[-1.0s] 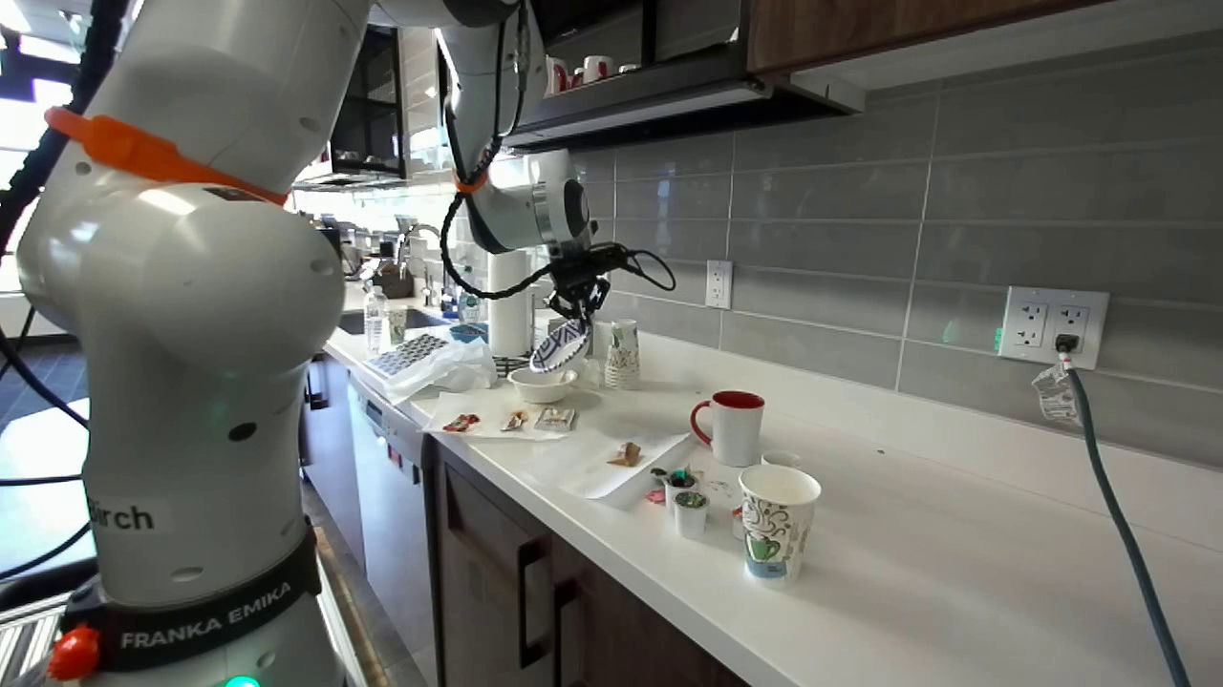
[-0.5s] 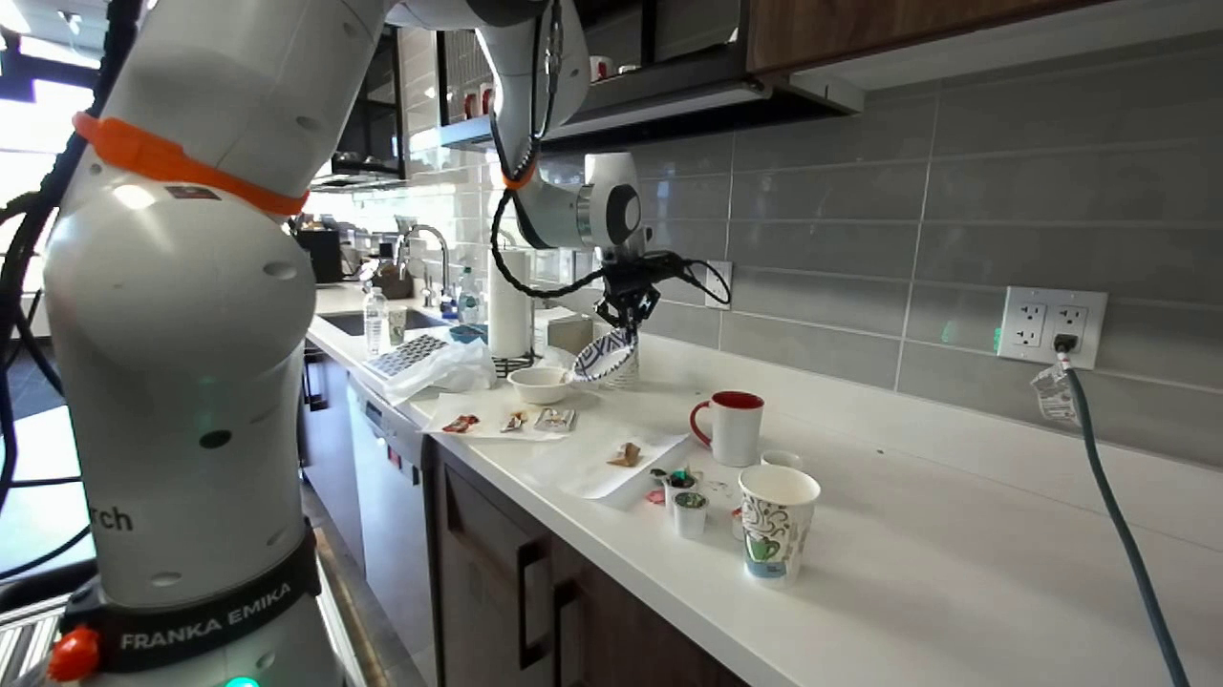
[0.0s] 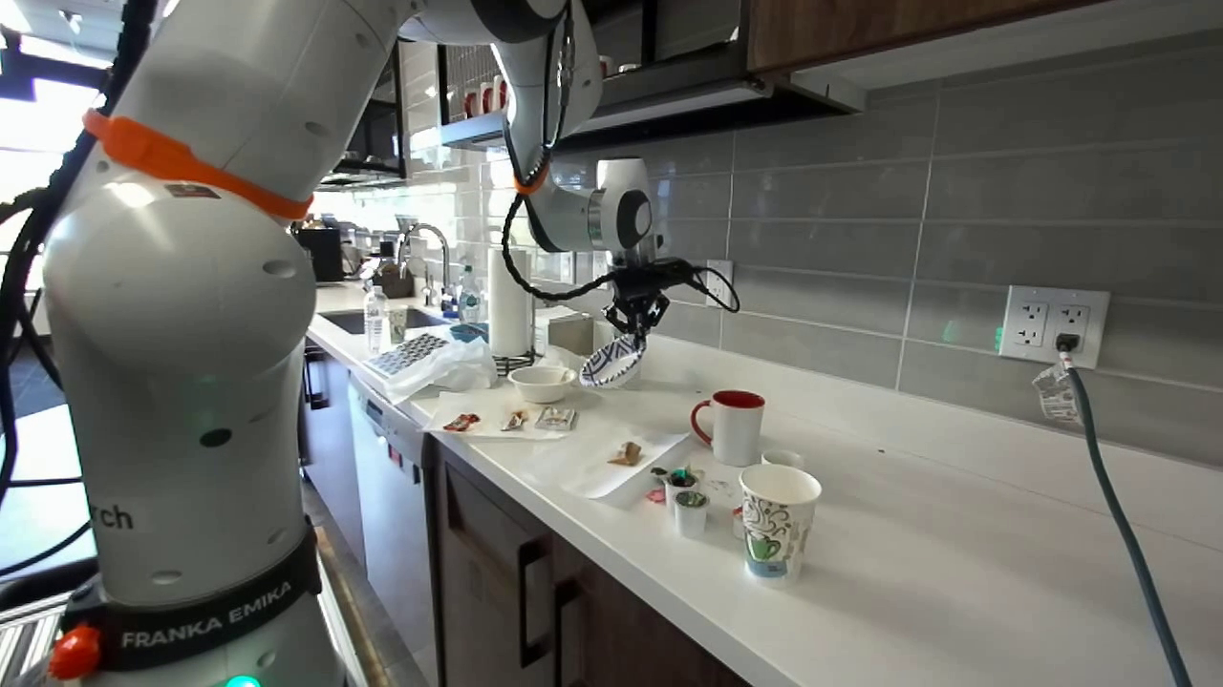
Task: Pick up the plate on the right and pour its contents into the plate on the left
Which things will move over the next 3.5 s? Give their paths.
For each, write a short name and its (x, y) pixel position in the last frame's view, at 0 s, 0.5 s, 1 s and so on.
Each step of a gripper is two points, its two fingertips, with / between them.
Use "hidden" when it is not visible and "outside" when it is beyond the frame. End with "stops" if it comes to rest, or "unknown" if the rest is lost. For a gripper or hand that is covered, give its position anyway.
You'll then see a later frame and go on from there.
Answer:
blue and white patterned bowl: (611, 363) (607, 370) (602, 377) (599, 384) (605, 385) (617, 401) stops
gripper: (642, 346)/(638, 347) (650, 364)/(646, 364) (639, 373)/(636, 373) (631, 376)/(627, 375) (638, 381)/(634, 381) (655, 382)/(635, 381) (676, 368)/(635, 366) (671, 337)/(630, 338)

